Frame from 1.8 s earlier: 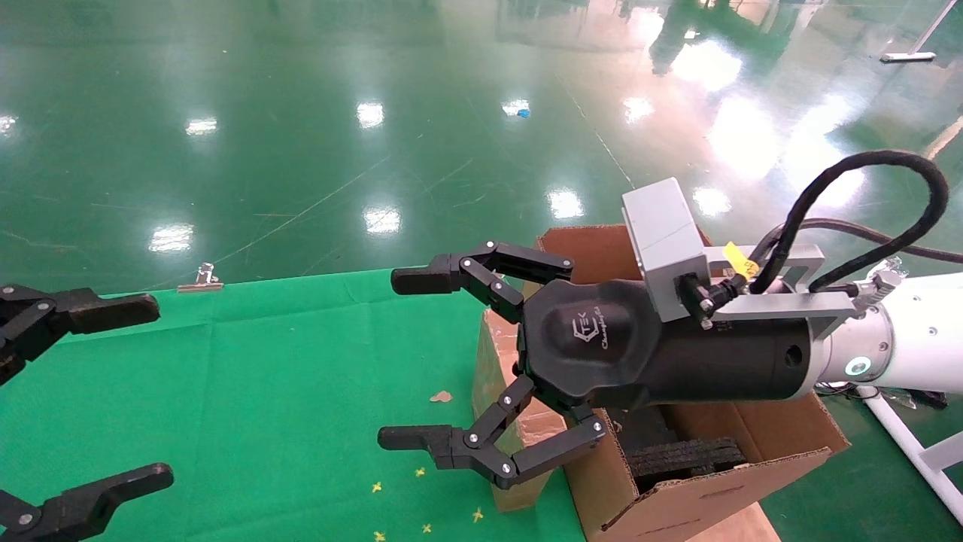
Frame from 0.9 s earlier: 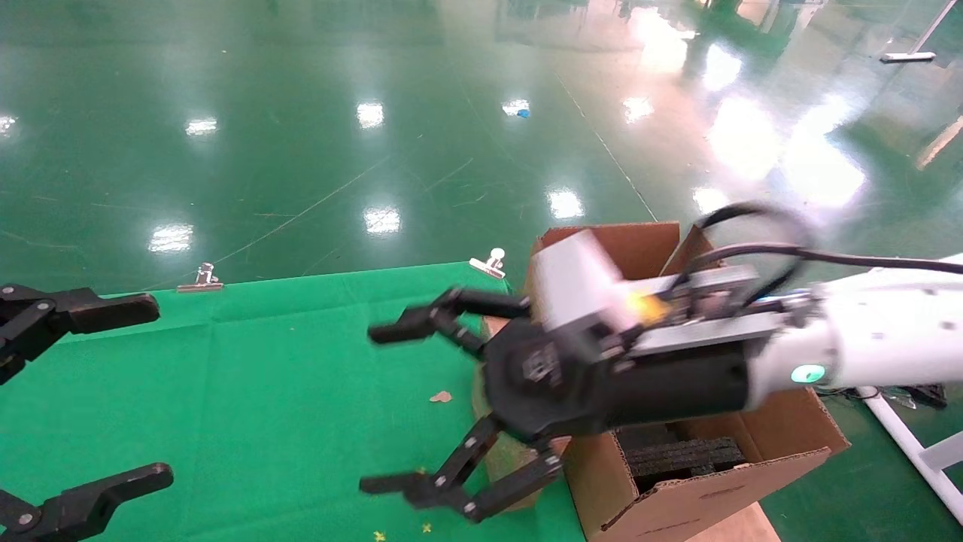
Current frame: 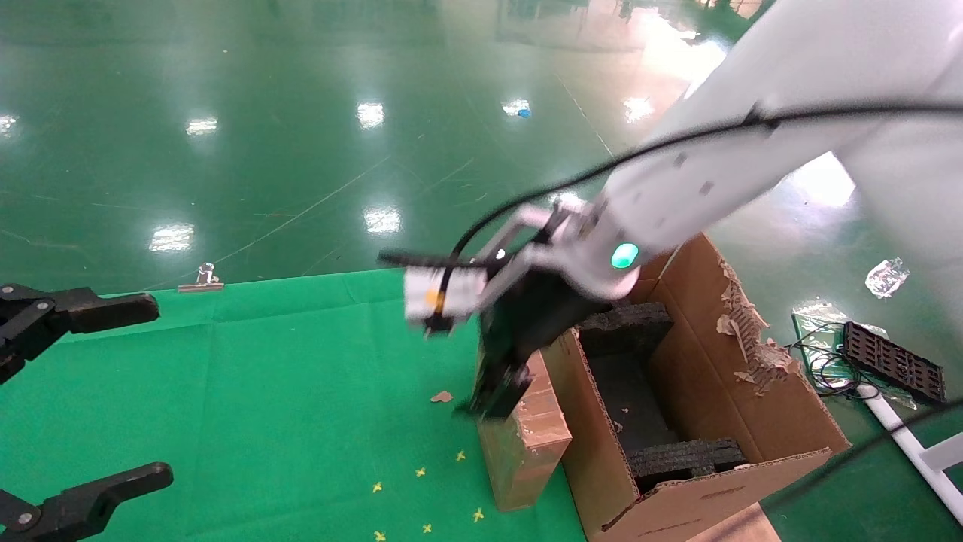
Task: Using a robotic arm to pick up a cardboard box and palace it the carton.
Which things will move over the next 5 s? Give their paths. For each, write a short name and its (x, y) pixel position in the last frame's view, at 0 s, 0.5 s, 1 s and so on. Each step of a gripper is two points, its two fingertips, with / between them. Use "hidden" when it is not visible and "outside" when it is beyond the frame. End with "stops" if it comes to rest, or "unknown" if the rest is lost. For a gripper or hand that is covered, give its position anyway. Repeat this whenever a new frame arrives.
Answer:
small taped cardboard box: (521, 408) (521, 408) (521, 408) (521, 408) (521, 408) (525, 407) (528, 400) (576, 117) (743, 275) (732, 321) (721, 366)
robot's left gripper: (75, 532)/(64, 375) (75, 532)/(64, 375) (75, 532)/(64, 375) (75, 532)/(64, 375) (75, 532)/(64, 375) (81, 524)/(69, 378) (97, 493)/(88, 395) (107, 457)/(103, 420) (108, 442)/(107, 434) (108, 448)/(106, 428) (104, 475)/(97, 407)
robot's right gripper: (455, 444)/(446, 371) (526, 394)/(516, 326) (531, 390)/(538, 326) (499, 386)/(540, 350) (499, 410)/(542, 377) (508, 422)/(546, 391) (515, 392)/(536, 373) (568, 206)/(579, 199) (712, 255)/(723, 252) (733, 338)/(744, 336) (720, 362)/(730, 360)

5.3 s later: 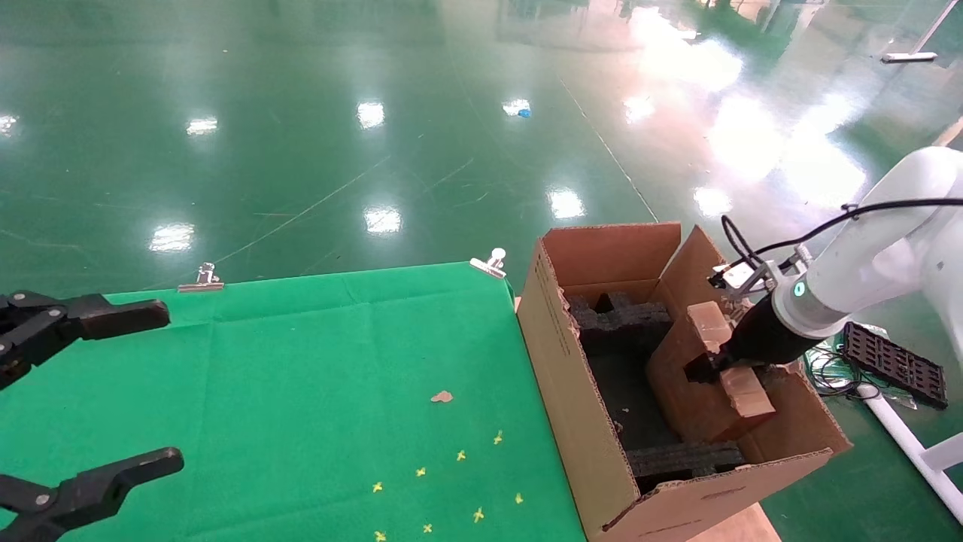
small taped cardboard box: (709, 375) (704, 379) (703, 379) (680, 392) (668, 397) stops
robot's left gripper: (96, 497)/(86, 392) (79, 526)/(68, 378) stops
robot's right gripper: (705, 375)/(715, 373) (699, 386)/(707, 384) (701, 383)/(714, 380) (691, 371)/(719, 363) (673, 274)/(715, 261) (648, 228)/(690, 207) (540, 275)/(573, 249) (452, 316)/(479, 277) (405, 355)/(424, 288) (400, 428)/(405, 313) (403, 452)/(405, 323)

